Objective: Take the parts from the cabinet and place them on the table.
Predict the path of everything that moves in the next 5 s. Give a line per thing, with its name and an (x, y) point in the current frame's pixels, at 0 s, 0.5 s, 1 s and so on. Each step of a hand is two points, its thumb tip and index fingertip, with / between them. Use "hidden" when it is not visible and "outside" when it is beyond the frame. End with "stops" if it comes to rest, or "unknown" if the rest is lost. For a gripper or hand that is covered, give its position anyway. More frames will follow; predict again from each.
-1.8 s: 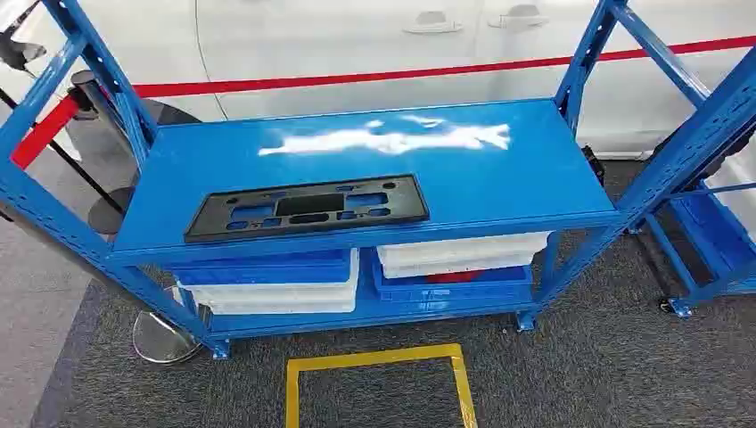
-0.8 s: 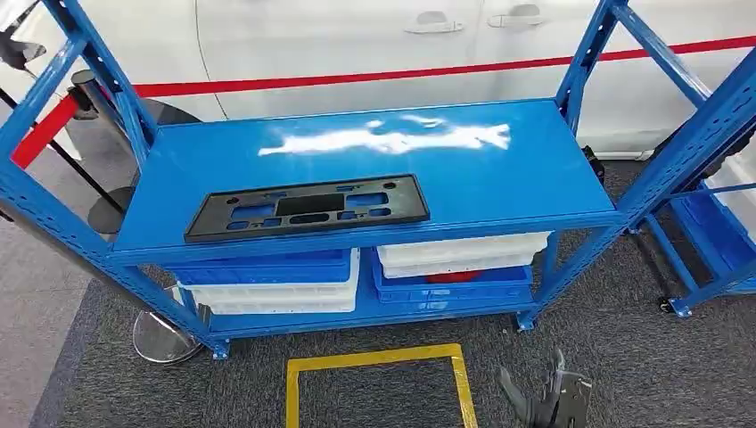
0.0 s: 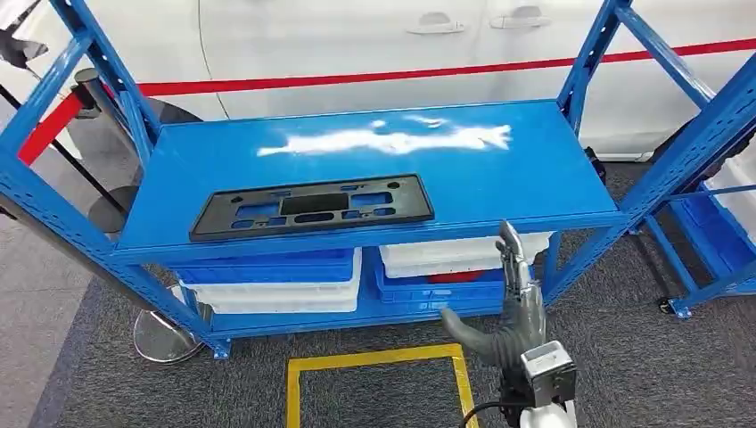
black license plate bracket: (313, 208) (310, 208) (310, 209) (314, 208) (312, 210) (325, 218) (313, 239) (327, 255) (317, 275) (326, 291) (327, 291)
right robot hand: (444, 312)/(504, 222) (393, 338)/(437, 228) (355, 351)/(367, 264) (347, 373)/(317, 312) (313, 374)/(264, 323) (301, 355)/(254, 304) (301, 347)/(253, 297) (301, 339)/(255, 291) (308, 328)/(269, 275) (310, 322)/(273, 276) (315, 318)/(292, 293)

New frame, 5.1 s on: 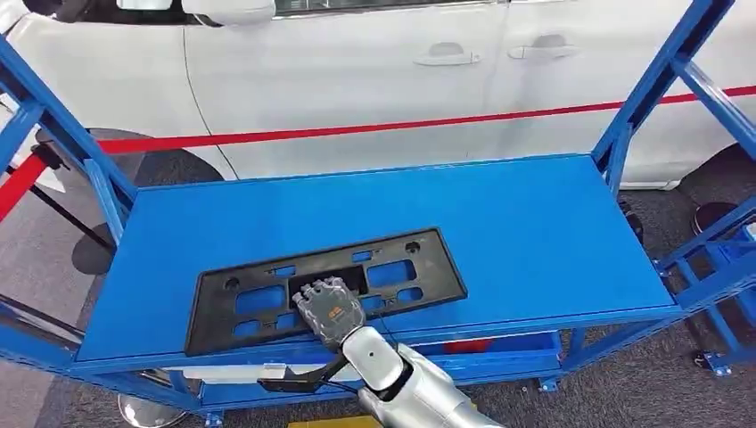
black license plate bracket: (326, 290) (287, 246) (532, 219) (597, 262) (565, 291) (551, 296) (559, 298) (558, 299) (558, 301) (559, 305) (561, 308)
right robot hand: (317, 317)/(297, 297) (313, 284)/(298, 253) (502, 262)/(467, 219) (624, 338)/(567, 290) (557, 350)/(523, 314) (535, 355)/(506, 326) (538, 353)/(511, 326) (537, 354)/(510, 328) (535, 354)/(510, 328) (536, 357)/(511, 332) (538, 359)/(513, 336)

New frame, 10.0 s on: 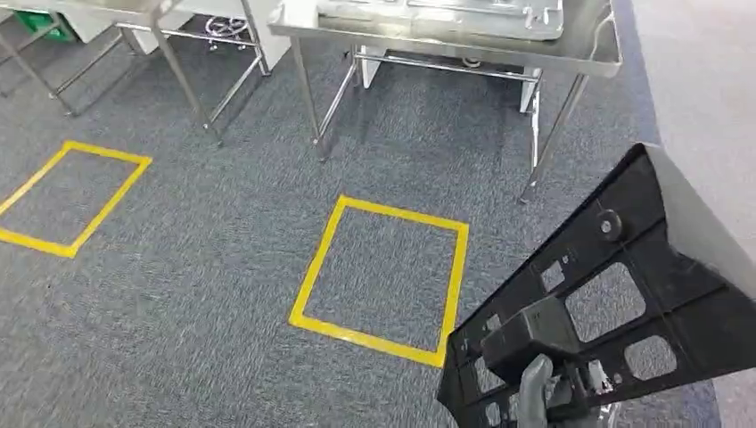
black license plate bracket: (567, 310) (562, 307) (561, 307) (560, 306) (560, 301) (602, 292) (654, 281) (662, 264) (606, 238) (549, 212) (510, 196)
right robot hand: (542, 358)/(520, 336) (536, 358)/(516, 336) (533, 357)/(516, 334) (533, 351)/(521, 328) (538, 338)/(533, 314) (573, 326)/(574, 300) (616, 314)/(623, 286) (624, 297)/(630, 269) (579, 275)/(575, 246) (535, 253)/(521, 223) (502, 238)/(481, 209)

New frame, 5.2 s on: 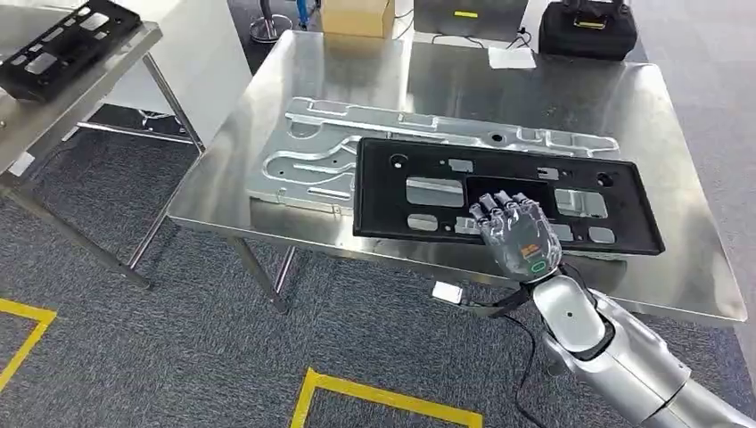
black license plate bracket: (506, 196) (502, 200) (501, 210) (499, 251) (491, 249) (484, 248) (480, 244) (483, 227) (479, 196) (493, 170) (515, 147)
right robot hand: (496, 236)/(475, 209) (494, 241)/(471, 213) (496, 245)/(475, 215) (494, 261)/(467, 195) (480, 274)/(459, 210) (466, 286)/(451, 225) (453, 309)/(456, 236) (458, 372)/(521, 242) (506, 408)/(582, 269) (523, 421)/(554, 292) (535, 417)/(560, 320)

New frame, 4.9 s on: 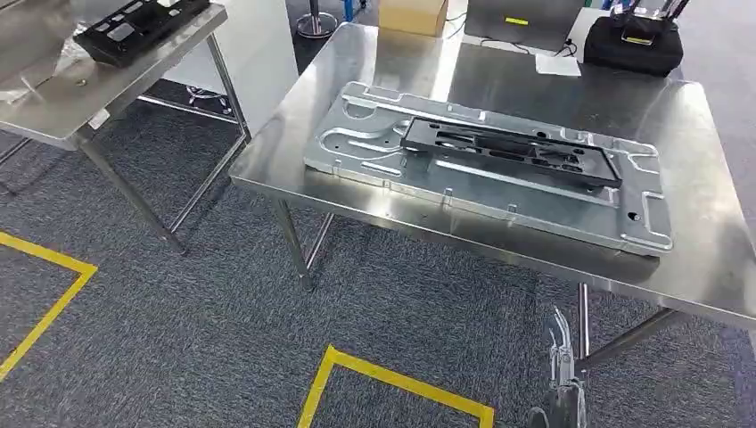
black license plate bracket: (509, 151) (542, 131) (584, 126) (632, 142) (685, 158) (732, 180) (747, 190) hidden hidden hidden hidden
right robot hand: (534, 414)/(555, 307) (537, 426)/(574, 356) outside outside outside outside outside outside outside outside outside

